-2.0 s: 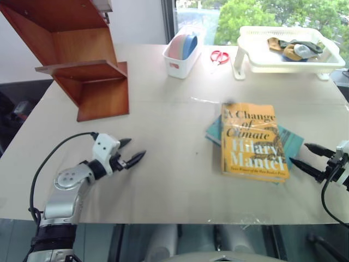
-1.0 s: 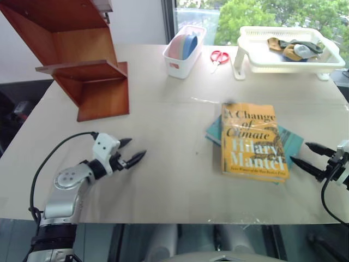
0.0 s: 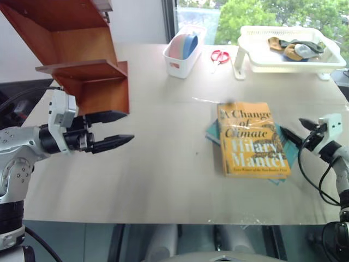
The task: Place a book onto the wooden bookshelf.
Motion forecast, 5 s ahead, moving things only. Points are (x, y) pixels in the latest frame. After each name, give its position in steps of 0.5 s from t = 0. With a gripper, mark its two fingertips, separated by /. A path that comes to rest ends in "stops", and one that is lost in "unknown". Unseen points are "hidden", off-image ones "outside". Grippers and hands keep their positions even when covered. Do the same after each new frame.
orange paperback book: (252, 139) (225, 142) (206, 144) (192, 142) (190, 141) (193, 148) (185, 149) (178, 149) (171, 149) (173, 148) (175, 147)
teal hardcover book: (254, 140) (228, 142) (212, 142) (198, 139) (199, 135) (201, 145) (201, 146) (200, 146) (200, 146) (201, 146) (203, 146)
left gripper: (128, 114)/(135, 136) (129, 114)/(135, 136) (127, 119)/(133, 141) (126, 127)/(131, 148) (125, 129)/(131, 151) (126, 129)/(132, 151) (126, 130)/(132, 152) (126, 131)/(132, 153) (124, 133)/(130, 154) (134, 138)/(135, 154) (144, 144)/(140, 154)
right gripper: (299, 119)/(279, 127) (262, 130)/(250, 137) (243, 129)/(232, 140) (227, 119)/(218, 138) (225, 109)/(216, 133) (230, 130)/(222, 149) (222, 128)/(216, 149) (213, 126)/(209, 149) (205, 124)/(202, 148) (223, 125)/(220, 151) (241, 126)/(238, 154)

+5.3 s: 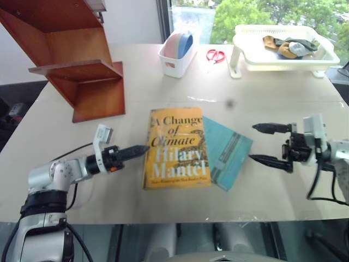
orange paperback book: (177, 147) (177, 145) (179, 144) (184, 95) (163, 38) (130, 32) (95, 39) (66, 45) (64, 45) (64, 51) (65, 53)
left gripper: (149, 147)/(143, 153) (155, 150)/(150, 155) (161, 153)/(157, 156) (162, 113)/(159, 116) (142, 42)/(146, 48) (120, 29)/(124, 37) (97, 31)/(100, 42) (80, 35)/(82, 47) (78, 33)/(81, 45) (72, 39)/(75, 52) (60, 42)/(66, 60)
right gripper: (252, 127)/(248, 156) (254, 127)/(251, 157) (256, 124)/(253, 154) (265, 107)/(260, 134) (282, 72)/(277, 96) (283, 64)/(283, 87) (279, 64)/(286, 88) (277, 64)/(289, 87) (278, 63)/(289, 87) (278, 62)/(288, 88) (276, 61)/(285, 86)

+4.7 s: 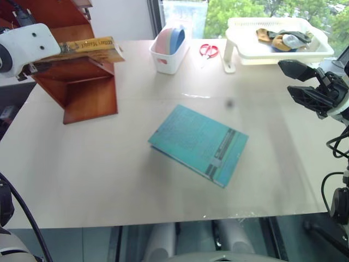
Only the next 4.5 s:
orange paperback book: (65, 54) (65, 53) (64, 52) (66, 52) (67, 52) (71, 50) (74, 49) (77, 48) (78, 48) (80, 48)
teal hardcover book: (199, 143) (200, 143) (201, 143) (201, 143) (201, 143) (205, 142) (205, 142) stops
left gripper: (69, 43)/(72, 57) (54, 41)/(62, 61) (24, 44)/(27, 68) (16, 47)/(16, 74) (67, 45)/(81, 60) (139, 47)/(151, 57) (159, 44)/(172, 54) (155, 48)/(168, 56) (149, 59)/(161, 64) (142, 70)/(153, 72)
right gripper: (278, 62)/(287, 88) (275, 60)/(283, 85) (272, 60)/(280, 85) (274, 61)/(281, 86) (277, 63)/(285, 87) (285, 60)/(291, 85) (287, 56)/(292, 81) (287, 57)/(291, 82) (287, 59)/(291, 85) (287, 62)/(291, 87)

